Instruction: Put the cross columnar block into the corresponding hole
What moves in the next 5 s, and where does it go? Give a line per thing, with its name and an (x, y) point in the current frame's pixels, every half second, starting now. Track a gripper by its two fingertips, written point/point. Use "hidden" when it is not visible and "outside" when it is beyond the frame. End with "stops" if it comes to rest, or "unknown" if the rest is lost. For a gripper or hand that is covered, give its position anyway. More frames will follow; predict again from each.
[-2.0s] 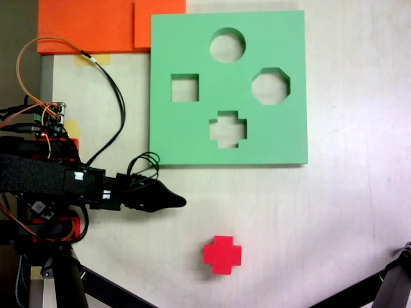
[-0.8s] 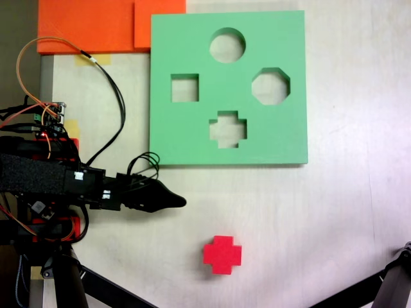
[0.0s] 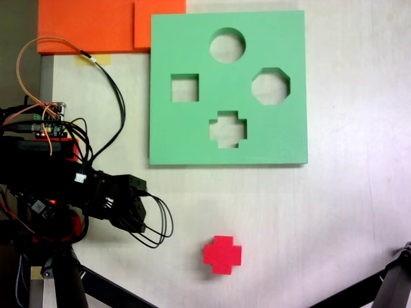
red cross-shaped block: (222, 255) (222, 255) (222, 255) (222, 255) (222, 255) (222, 255) (222, 255) (223, 254) (226, 251) (227, 249) (231, 223)
gripper: (145, 219)/(123, 194) (144, 217)/(119, 189) (162, 234)/(119, 185) (204, 244)/(160, 193) (233, 257)/(193, 207) (237, 270)/(197, 219) (231, 274)/(195, 225) (229, 275)/(196, 229) (228, 265)/(199, 227) (220, 260)/(195, 225) (228, 243)/(197, 209)

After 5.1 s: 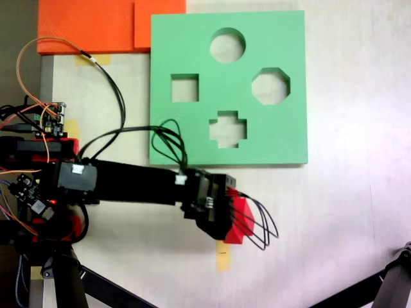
red cross-shaped block: (232, 216) (226, 141) (220, 130) (217, 128) (221, 126) (225, 123) stops
gripper: (231, 230)/(198, 197) (231, 155)/(189, 137) (227, 141)/(186, 125) (227, 143)/(187, 126) (236, 139)/(195, 122) (236, 137)/(196, 121) (236, 137)/(196, 120) (237, 135)/(197, 118) (236, 131)/(196, 116) (237, 130)/(196, 115) (232, 145)/(186, 125)

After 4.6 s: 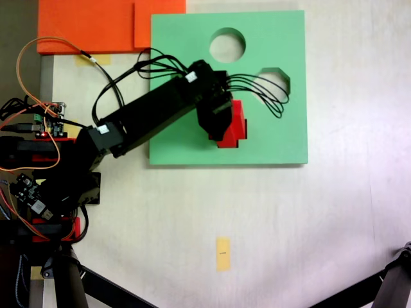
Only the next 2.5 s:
gripper: (238, 130)/(195, 114) (232, 146)/(187, 126) (231, 137)/(163, 117) (183, 179)/(143, 171) (187, 202)/(145, 189) (190, 189)/(165, 187)

